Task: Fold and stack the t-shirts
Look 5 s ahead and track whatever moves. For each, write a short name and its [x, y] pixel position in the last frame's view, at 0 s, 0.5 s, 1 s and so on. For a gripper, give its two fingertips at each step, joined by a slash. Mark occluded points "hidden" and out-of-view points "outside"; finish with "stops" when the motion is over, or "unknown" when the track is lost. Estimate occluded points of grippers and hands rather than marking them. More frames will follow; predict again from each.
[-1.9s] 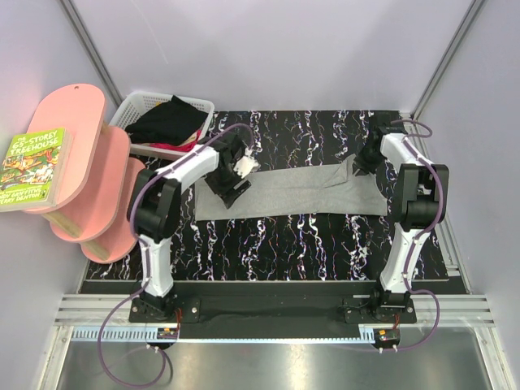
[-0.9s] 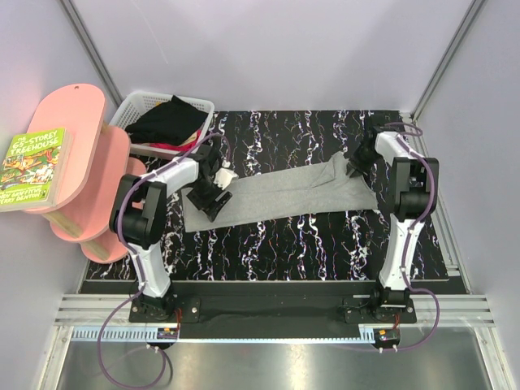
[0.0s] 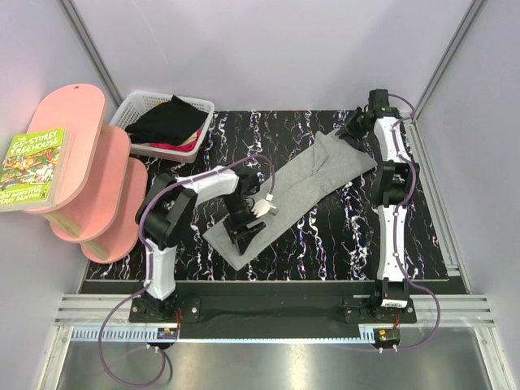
robot's left gripper: [235, 243]/[243, 253] [233, 211]/[242, 219] [224, 213]/[234, 220] [224, 216]/[234, 224] [224, 216]/[234, 223] [224, 215]/[234, 223] [224, 215]/[234, 222] [226, 216]/[235, 224] [227, 218]/[236, 226] stops
robot's right gripper: [335, 134]/[338, 137] [308, 135]/[313, 138] [319, 159]/[328, 162] [321, 146]/[330, 149] [321, 151]/[329, 154] [321, 153]/[328, 156] [324, 159]/[324, 159] [315, 164]/[315, 164] [306, 164]/[325, 171] [340, 149]/[355, 159] [320, 145]/[332, 158]

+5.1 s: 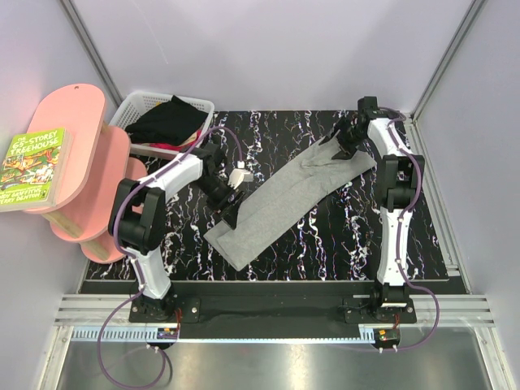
grey t-shirt: [289, 196] [290, 193] [296, 180] stops
robot's left gripper: [227, 221]/[236, 228] [233, 224]/[240, 234] [232, 225]/[240, 235] [180, 168]/[197, 178] [158, 170]/[178, 175] [159, 171]/[177, 172] stops
robot's right gripper: [320, 145]/[332, 158] [322, 143]/[332, 156] [321, 128]/[332, 142] [262, 133]/[287, 128] [239, 223]/[255, 202] [235, 250]/[250, 228] [234, 256]/[247, 236] [237, 243]/[249, 228] [239, 241]/[249, 229] [240, 241]/[247, 234] [244, 236]/[244, 236]

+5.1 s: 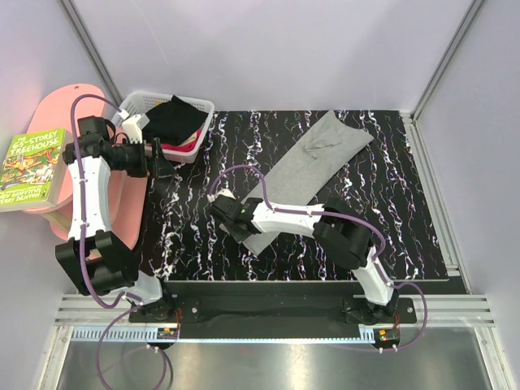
robot's right gripper: [244, 236]/[244, 236] [250, 247]/[250, 247] [233, 251]/[233, 251] [266, 216]/[266, 216] [280, 202]/[280, 202] [291, 188]/[291, 188] [291, 184]/[305, 180] [305, 162]/[310, 161] [270, 213]/[284, 201] [262, 233]/[273, 220] [270, 225]/[279, 214]

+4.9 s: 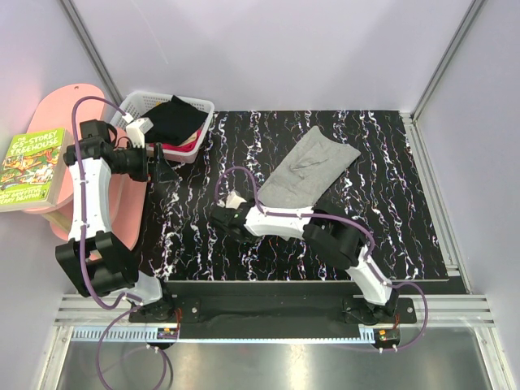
grey t-shirt: [301, 182] [301, 182] [297, 186] [276, 206] [278, 202] [280, 198] [282, 195] [285, 191] [289, 186] stops
robot's right gripper: [268, 227]/[277, 215] [274, 222]/[276, 219] [266, 226]/[266, 226] [232, 245]/[232, 245] [263, 203]/[263, 203] [278, 189]/[278, 189] [295, 187]/[295, 187] [294, 181]/[294, 181] [298, 170]/[320, 172] [312, 150]/[337, 155] [262, 168]/[279, 178]

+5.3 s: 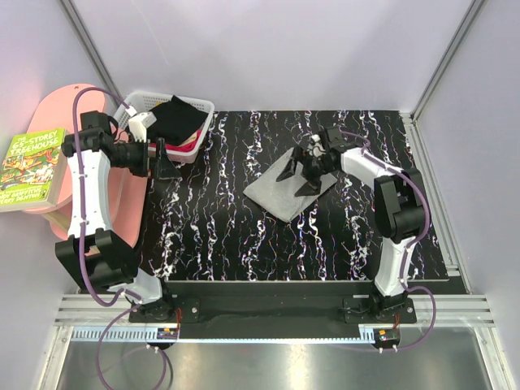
grey t-shirt: [290, 184] [290, 185] [291, 188] [290, 189] [291, 190] [295, 193] [302, 202] [303, 202] [303, 202] [302, 201] [296, 204]
robot's left gripper: [161, 171]/[180, 174] [161, 170]/[180, 174] [168, 171]/[187, 176] [242, 189]/[255, 202] [274, 201]/[287, 213] [276, 199]/[290, 211] [237, 194]/[254, 203] [256, 185]/[270, 198] [270, 216]/[283, 227] [265, 212]/[278, 224] [264, 210]/[278, 223]
robot's right gripper: [278, 180]/[295, 194] [291, 184]/[307, 198] [281, 143]/[295, 156] [275, 167]/[286, 182] [278, 166]/[289, 183] [283, 167]/[294, 184] [289, 179]/[300, 196] [294, 169]/[307, 186] [326, 171]/[338, 189] [328, 176]/[340, 194] [301, 191]/[313, 208]

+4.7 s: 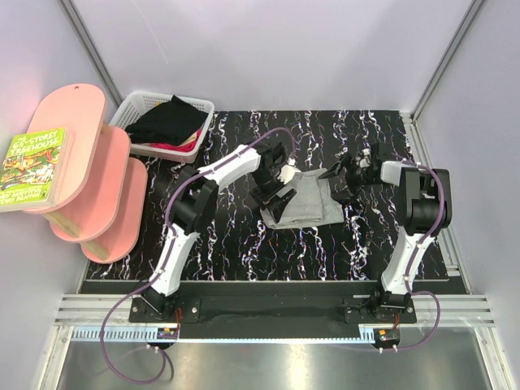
grey t-shirt: [301, 200] [293, 206] [291, 205] [329, 167] [354, 150] [368, 148] [370, 148] [370, 148] [370, 150] [373, 155] [372, 157]
robot's left gripper: [265, 210]/[278, 222] [263, 210]/[277, 223] [261, 210]/[274, 224] [221, 160]/[238, 172] [191, 173]/[208, 183] [190, 179]/[205, 188] [192, 180]/[206, 188] [192, 180]/[206, 188] [190, 177]/[205, 185] stops
robot's right gripper: [320, 179]/[330, 197] [300, 192]/[311, 209] [306, 206]/[307, 208] [354, 163]/[355, 164] [373, 156]/[375, 157] [380, 143]/[394, 159] [398, 132]/[416, 149] [345, 135]/[363, 149] [351, 155]/[370, 168] [359, 166]/[380, 178] [360, 170]/[383, 176]

